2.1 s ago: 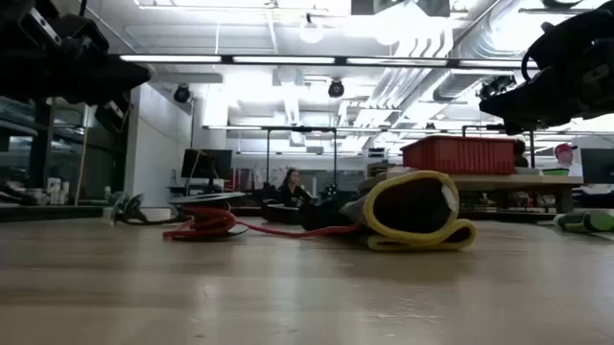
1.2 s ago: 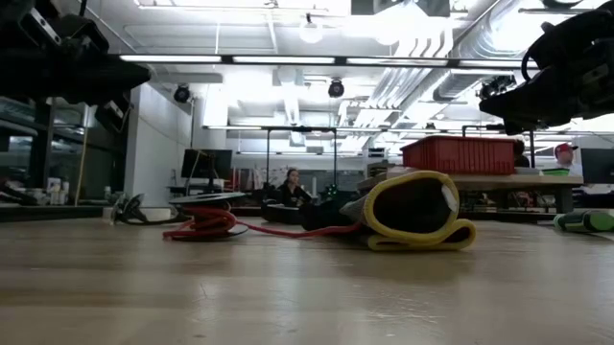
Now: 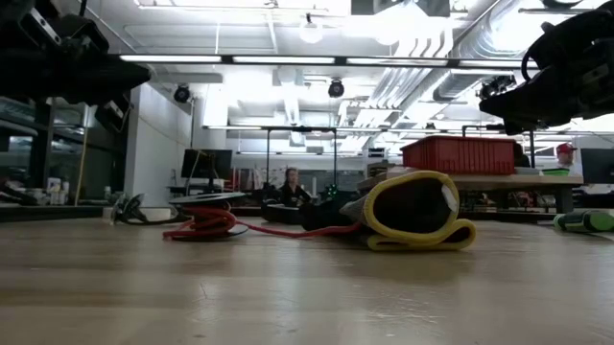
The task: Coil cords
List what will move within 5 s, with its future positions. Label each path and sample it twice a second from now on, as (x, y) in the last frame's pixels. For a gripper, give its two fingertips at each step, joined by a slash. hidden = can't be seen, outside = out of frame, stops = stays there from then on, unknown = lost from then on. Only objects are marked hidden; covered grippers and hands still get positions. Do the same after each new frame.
right gripper: (480, 103)/(481, 108) (480, 103)/(481, 108) (480, 103)/(481, 108) (480, 103)/(481, 108) (479, 103)/(480, 108) (479, 103)/(480, 108) outside outside (219, 141)/(243, 173) (213, 164)/(235, 187) (207, 186)/(228, 201)

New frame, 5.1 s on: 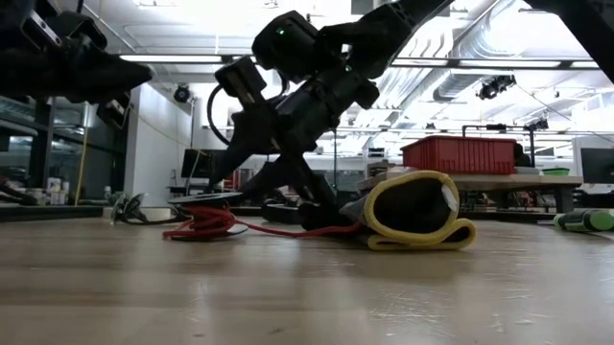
red cord: (221, 223) (219, 219) (238, 133) (272, 63) (290, 50) (270, 59) (275, 59) (266, 60) (202, 60) hidden hidden
black cord spool: (207, 217) (202, 212) (224, 87) (240, 6) hidden hidden hidden hidden hidden hidden hidden
right gripper: (206, 191)/(226, 204) (188, 193)/(196, 196) outside outside outside outside outside outside outside outside outside

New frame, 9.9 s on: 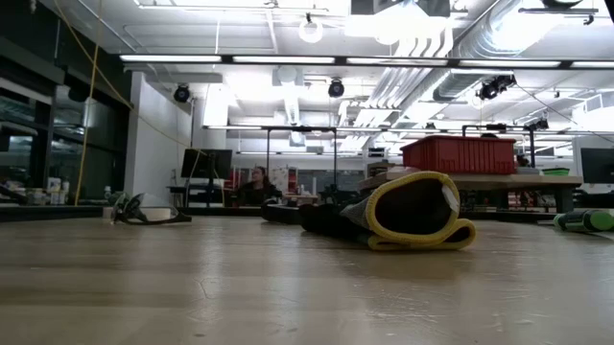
red cord: hidden hidden (86, 134) (198, 158) (223, 158) (231, 156) (236, 156) (236, 156) (236, 153) (238, 148) (250, 146)

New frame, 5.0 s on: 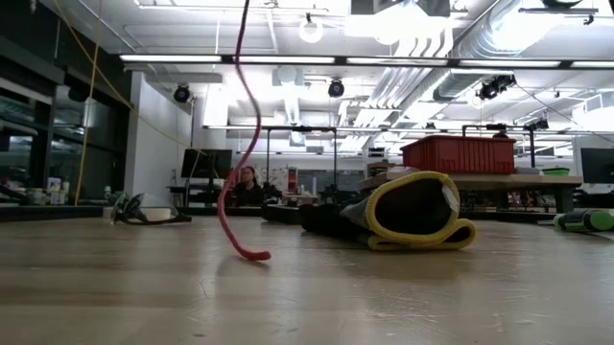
red cord: (250, 146) (258, 124) (259, 118) (271, 116) (254, 117) (267, 115) (253, 113) (261, 113) (237, 107) (199, 98) (227, 97)

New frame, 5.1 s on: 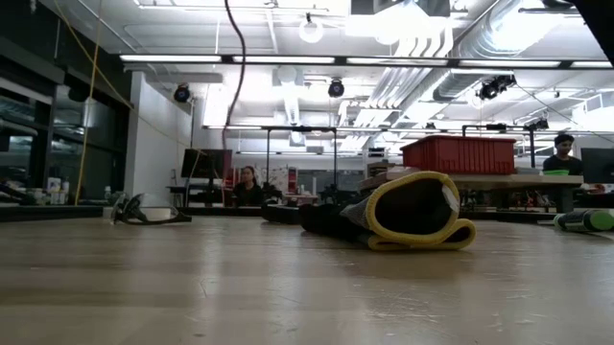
red cord: (236, 98) (201, 92) (240, 105) (241, 109) (228, 106) (250, 102) (284, 97) (272, 99) (259, 99) (272, 99) (242, 103)

